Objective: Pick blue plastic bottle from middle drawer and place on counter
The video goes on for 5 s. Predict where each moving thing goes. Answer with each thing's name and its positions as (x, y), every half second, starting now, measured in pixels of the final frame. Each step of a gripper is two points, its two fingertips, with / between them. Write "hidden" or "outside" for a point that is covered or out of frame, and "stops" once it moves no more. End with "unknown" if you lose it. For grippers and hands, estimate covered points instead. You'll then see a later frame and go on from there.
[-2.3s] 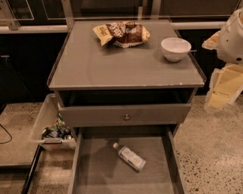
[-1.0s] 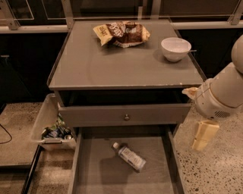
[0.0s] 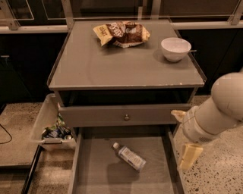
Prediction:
robot gripper: (172, 112)/(181, 170) (169, 123)/(175, 178) (169, 130)/(172, 181) (164, 133)/(167, 184) (156, 138)/(157, 187) (149, 142)/(149, 189) (148, 144)/(147, 190) (146, 145)/(140, 186) (144, 144)/(134, 182) (140, 145)/(129, 182) (136, 150)/(128, 177)

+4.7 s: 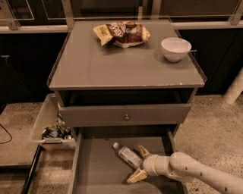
blue plastic bottle: (130, 157) (128, 158) (126, 158) (126, 159) (128, 156) (130, 155) (131, 151) (133, 148) (135, 145) (138, 137) (141, 124)
robot gripper: (139, 145)/(128, 181) (134, 152)/(127, 174) (132, 154)/(128, 169) (132, 154)/(129, 169) (134, 152)/(130, 166) (136, 150)/(133, 165) (137, 145)/(136, 160) (139, 142)/(137, 157) (140, 138)/(139, 154) (144, 130)/(144, 148) (148, 114)/(150, 135)

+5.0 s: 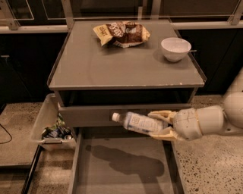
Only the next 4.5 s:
blue plastic bottle: (141, 124) (144, 109) (144, 102) (134, 83) (128, 72) (123, 65) (119, 59) (121, 60) (120, 61) (119, 63)
robot gripper: (148, 114)/(150, 135) (152, 100)/(153, 120) (152, 92)/(152, 113) (142, 73)/(143, 93) (135, 62)/(136, 81) (130, 55)/(131, 73) (126, 48)/(126, 64) (128, 50)/(127, 65) (126, 52)/(125, 67) (125, 53)/(125, 68)

